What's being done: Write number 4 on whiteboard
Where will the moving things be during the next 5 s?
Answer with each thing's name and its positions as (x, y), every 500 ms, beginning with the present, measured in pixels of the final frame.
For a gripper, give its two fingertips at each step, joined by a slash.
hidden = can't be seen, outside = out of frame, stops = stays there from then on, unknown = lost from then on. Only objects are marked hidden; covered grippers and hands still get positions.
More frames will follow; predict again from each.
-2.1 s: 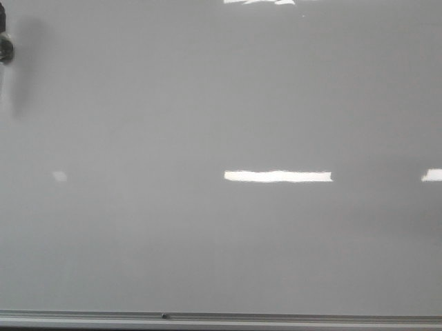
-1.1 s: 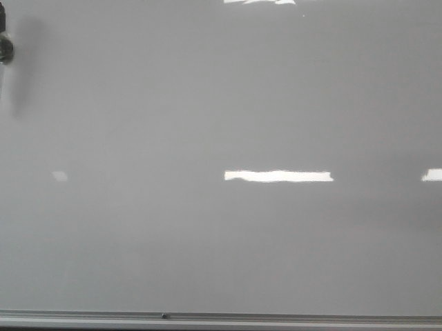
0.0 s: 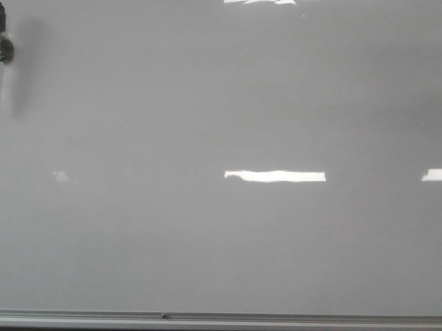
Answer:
white marker with taped magnet: (3, 50) (3, 50) (3, 50) (3, 50) (3, 50) (3, 50) (5, 41) (30, 4) (165, 34) (229, 45) (232, 41)
left gripper: outside outside outside outside (20, 72)/(15, 40) (16, 76)/(24, 49) (4, 72)/(17, 46) (19, 32)/(26, 17) (132, 88)/(147, 69) (182, 107)/(198, 88) (185, 102)/(201, 84)
right gripper: outside outside outside outside outside outside outside outside (365, 77)/(320, 25) (341, 65)/(304, 20) (310, 45)/(283, 14)

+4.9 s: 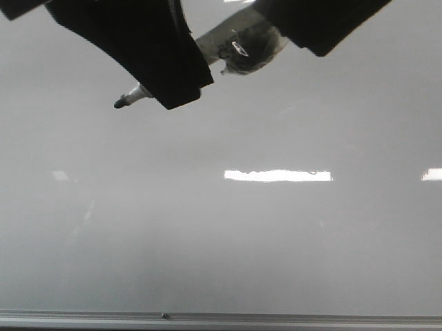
white marker with taped magnet: (231, 41) (233, 41) (247, 45) (367, 1) (427, 30) hidden (379, 5) (360, 33) (340, 62) (352, 34) (365, 74)
left gripper: (184, 102)/(200, 84) (185, 103)/(202, 85) (128, 41)/(149, 15) outside outside outside outside outside outside outside outside
right gripper: (311, 48)/(283, 14) (305, 35)/(285, 15) (331, 34)/(307, 15) outside outside outside outside outside (359, 68)/(370, 77) (371, 40)/(383, 51) (387, 90)/(401, 101)

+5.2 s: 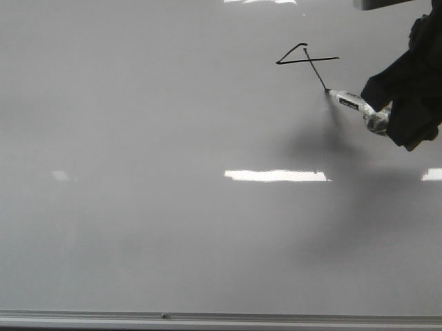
white marker with taped magnet: (370, 111) (379, 75) (387, 49) (393, 41) (377, 44) (274, 42) hidden hidden (1, 55) (2, 76) (2, 90)
left gripper: outside outside outside (360, 72)/(406, 26) (346, 81)/(379, 48) (219, 60)/(228, 43) outside outside (0, 79)/(0, 74) (4, 94)/(0, 94) outside

